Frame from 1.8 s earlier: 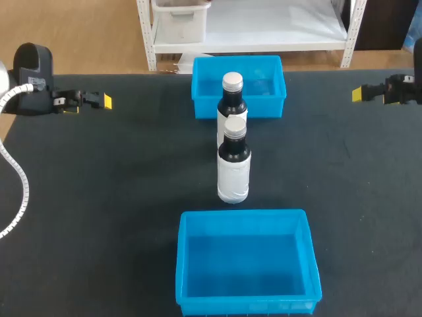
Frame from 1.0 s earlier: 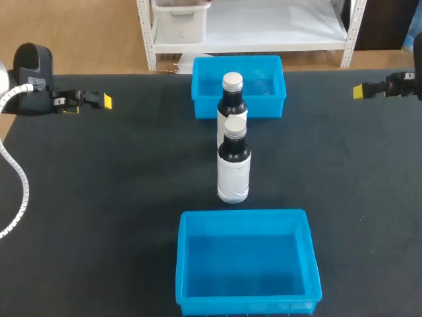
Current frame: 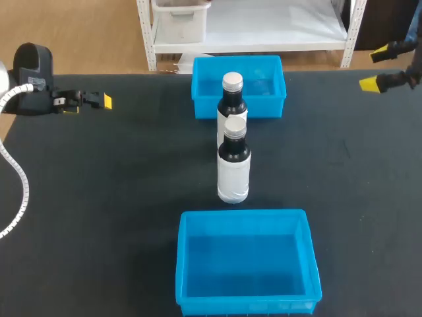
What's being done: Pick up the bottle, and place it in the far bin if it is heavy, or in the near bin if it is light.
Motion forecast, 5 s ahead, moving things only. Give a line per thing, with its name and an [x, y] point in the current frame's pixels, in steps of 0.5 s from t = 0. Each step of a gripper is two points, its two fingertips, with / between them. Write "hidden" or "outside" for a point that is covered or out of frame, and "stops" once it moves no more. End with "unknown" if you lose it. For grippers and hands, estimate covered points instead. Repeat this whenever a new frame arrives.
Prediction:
robot's right gripper: [361, 86]/[371, 60] [342, 112]/[332, 85] [307, 120]/[297, 96] [277, 134]/[274, 108] [259, 139]/[255, 115] [247, 148]/[246, 123] [246, 154]/[245, 127] [235, 161]/[235, 132] [231, 161]/[231, 133] [230, 156]/[230, 137] [230, 151]/[230, 137]

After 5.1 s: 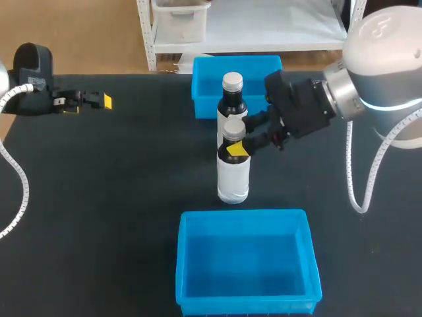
dark bottle with white label: [233, 164] [234, 162] [247, 148] [264, 135] [294, 126] [325, 117] [356, 98] [348, 75] [319, 51] [284, 41] [255, 43]
robot's right gripper: [229, 151]/[230, 137] [230, 148]/[230, 134] [243, 132]/[244, 119] [260, 118]/[262, 105] [288, 104]/[290, 91] [325, 99]/[326, 86] [364, 81]/[362, 69] [366, 54]/[364, 42] [327, 27]/[325, 15] [284, 21]/[281, 10] [255, 26]/[253, 15]

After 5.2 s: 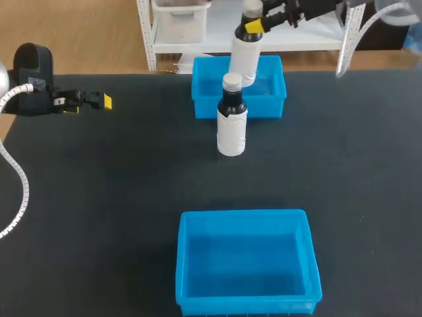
dark bottle with white label: [247, 45] [226, 52] [220, 59] [219, 67] stops
robot's right gripper: [246, 28]/[245, 17] [224, 35]/[225, 25] [217, 43]/[219, 33] [214, 52]/[217, 43] [213, 59]/[219, 40] [248, 44]/[255, 24] [299, 48]/[294, 29] [299, 60]/[290, 41] [278, 86]/[268, 68] [256, 98]/[250, 79] [239, 103]/[237, 82]

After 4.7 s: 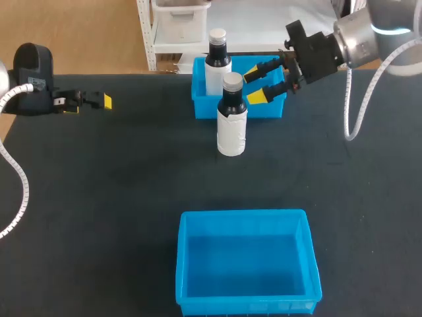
dark bottle with white label: [232, 117] [232, 117] [232, 117] [232, 117] [237, 115] [271, 98] [325, 87] [359, 89] [349, 123] [312, 164] [271, 204]
robot's right gripper: [248, 100]/[245, 81] [234, 106]/[233, 85] [228, 109]/[229, 87] [226, 105]/[226, 91] [231, 99]/[231, 88] [261, 83]/[262, 72] [321, 67]/[324, 57] [360, 66]/[361, 54] [350, 100]/[346, 85] [311, 147]/[298, 128] [275, 196]/[257, 175]

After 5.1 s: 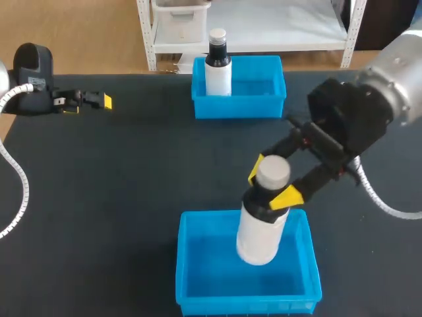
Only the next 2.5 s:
dark bottle with white label: [264, 212] [235, 221] [214, 223] [214, 229] [212, 223] [210, 221]
robot's right gripper: [268, 203]/[250, 183] [233, 210]/[218, 192] [210, 214]/[197, 196] [210, 222]/[199, 204] [220, 228]/[198, 191] [270, 202]/[248, 166]

